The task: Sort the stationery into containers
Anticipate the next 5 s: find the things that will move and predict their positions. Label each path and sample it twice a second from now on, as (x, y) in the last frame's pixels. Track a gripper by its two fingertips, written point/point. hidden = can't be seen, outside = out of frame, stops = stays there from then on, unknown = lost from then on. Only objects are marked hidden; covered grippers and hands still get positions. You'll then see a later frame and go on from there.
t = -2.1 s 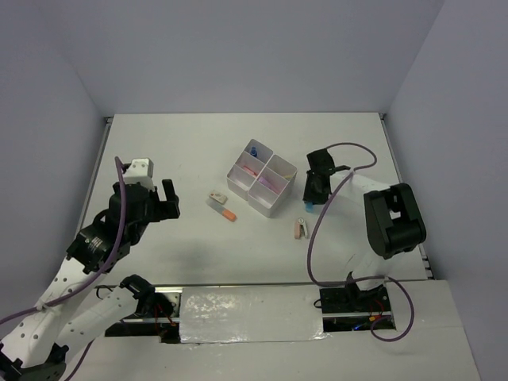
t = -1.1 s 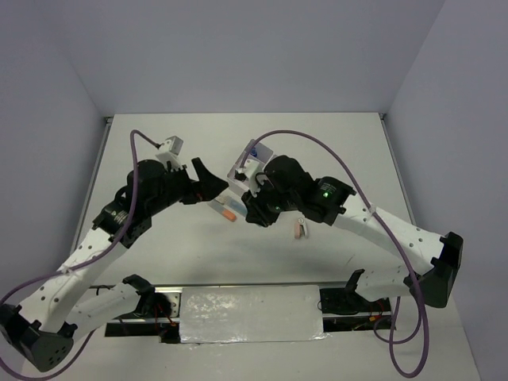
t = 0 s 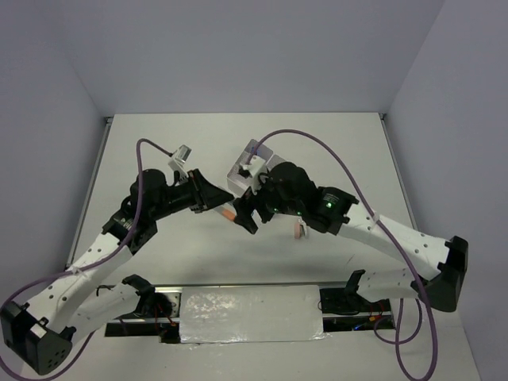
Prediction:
blue highlighter: (227, 203) (225, 201) (218, 198) (228, 187) (237, 177) hidden hidden (273, 187) stops
robot's left gripper: (230, 196)/(232, 195) (220, 197)/(221, 198) (215, 194)/(215, 196) (215, 193)/(214, 195) (179, 170)/(198, 160) (162, 200)/(190, 194) (175, 207)/(202, 203) (195, 211)/(219, 205) (204, 211)/(226, 203) (212, 211)/(227, 206) (213, 216)/(217, 215)
robot's right gripper: (235, 219)/(251, 197) (238, 210)/(248, 200) (234, 206)/(238, 200) (231, 202)/(232, 200) (257, 171)/(261, 171) (279, 179)/(284, 178) (271, 186)/(292, 182) (268, 169)/(294, 164) (275, 192)/(299, 186) (275, 196)/(298, 190) (272, 203)/(294, 196)

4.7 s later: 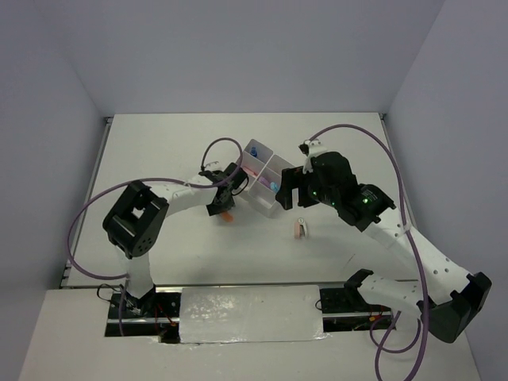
orange-capped highlighter: (220, 210) (217, 220) (224, 197) (226, 195) (224, 193) hidden hidden hidden hidden (278, 181) (269, 178)
robot's left gripper: (214, 212)/(224, 209) (212, 222)/(218, 220) (222, 199)/(226, 196) (226, 197)/(231, 194) (213, 199)/(233, 184) (172, 176)/(198, 163) (166, 193)/(196, 188) (168, 198)/(197, 196) (166, 202)/(195, 200) (167, 202)/(196, 202) (184, 202)/(211, 199)
robot's right gripper: (277, 196)/(300, 190) (264, 217)/(283, 209) (235, 226)/(247, 217) (226, 210)/(234, 207) (227, 206)/(232, 204) (279, 199)/(285, 198) (278, 196)/(284, 195) (274, 184)/(279, 183) (279, 186)/(284, 184) (270, 187)/(292, 175) (269, 170)/(297, 161)

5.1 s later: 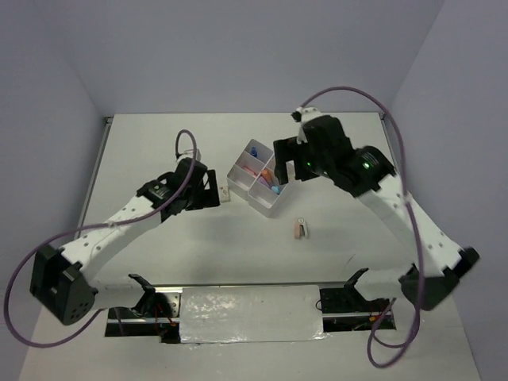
small white staple box: (225, 194) hidden hidden hidden (227, 168) (236, 167) (238, 177) (240, 184) (240, 184) (240, 184) hidden
robot's left gripper: (189, 202)/(216, 199) (210, 194)/(228, 192) (214, 196)/(228, 194) (207, 203)/(215, 201) (223, 175)/(230, 171) (233, 175)/(239, 170) (232, 181)/(245, 170) (223, 178)/(241, 165) (177, 183)/(205, 179) (173, 204)/(201, 206) (201, 204)/(225, 203)
robot's right gripper: (276, 172)/(305, 164) (277, 199)/(302, 191) (287, 201)/(311, 190) (288, 202)/(310, 191) (287, 202)/(310, 191) (289, 203)/(312, 192) (288, 205)/(311, 195) (288, 203)/(314, 196) (286, 231)/(310, 228) (292, 232)/(304, 231) (288, 230)/(296, 229)

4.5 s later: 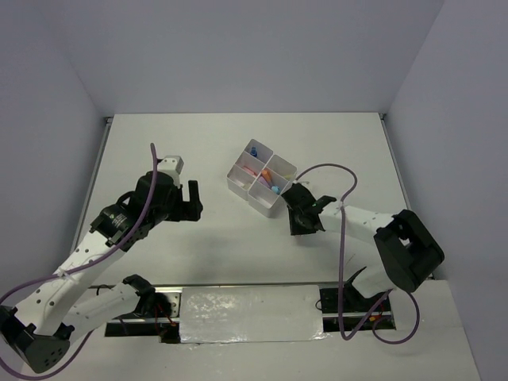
pink mini stapler: hidden hidden (281, 222) (277, 222) (266, 211) (255, 196) (251, 187) (257, 192) stops
robot's left gripper: (173, 204)/(201, 206) (210, 205)/(233, 203) (261, 212)/(282, 215) (272, 216)/(279, 217) (269, 214)/(276, 215) (242, 176)/(250, 174) (239, 180)/(245, 175) (247, 186)/(253, 181) (248, 192)/(264, 179) (218, 175)/(244, 165) (104, 201)/(133, 189)
robot's right gripper: (295, 232)/(302, 231) (284, 228)/(291, 225) (276, 229)/(283, 224) (270, 230)/(277, 225) (266, 228)/(288, 214) (292, 219)/(314, 211) (294, 221)/(318, 214) (292, 224)/(314, 216) (291, 227)/(312, 217) (303, 218)/(327, 212) (349, 200)/(378, 199)

